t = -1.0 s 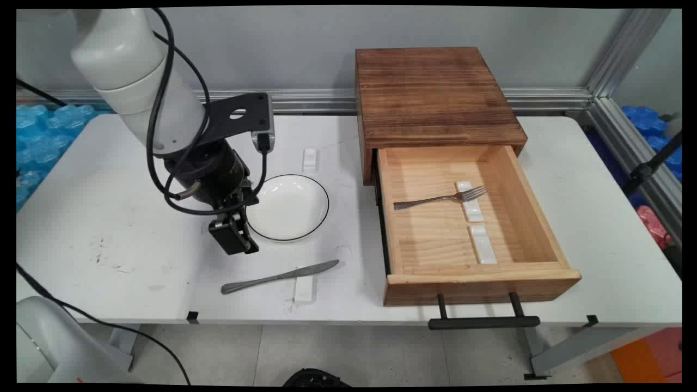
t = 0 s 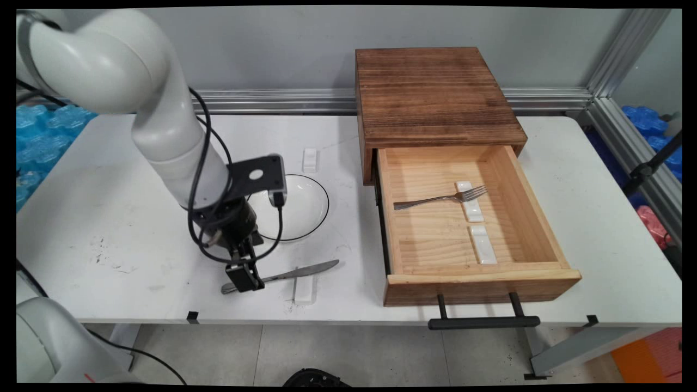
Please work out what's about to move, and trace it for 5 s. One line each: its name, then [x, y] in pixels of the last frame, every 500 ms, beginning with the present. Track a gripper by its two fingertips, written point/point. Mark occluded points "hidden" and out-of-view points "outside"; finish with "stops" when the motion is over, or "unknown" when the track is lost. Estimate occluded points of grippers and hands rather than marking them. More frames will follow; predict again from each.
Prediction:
silver table knife: [281, 277] [281, 277] [281, 277] [281, 277] [281, 277] [281, 274] [281, 267] [281, 259] [285, 240] [323, 212] [386, 196]
black robot gripper: [255, 257]/[254, 289] [260, 266]/[262, 298] [269, 272]/[273, 305] [270, 272]/[274, 304] [271, 272]/[274, 303] [271, 270]/[274, 298] [270, 264]/[272, 283] [269, 258]/[271, 267] [272, 238]/[273, 245] [311, 211]/[312, 218] [375, 196]/[376, 203]

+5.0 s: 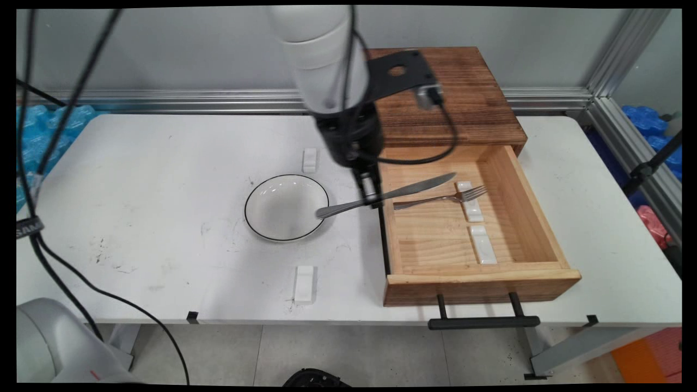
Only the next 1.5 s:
silver table knife: [386, 196] [437, 202] [462, 212] [473, 225]
black robot gripper: [375, 196]/[376, 203] [428, 201]/[430, 207] [453, 211]/[455, 218] [464, 224]/[466, 230]

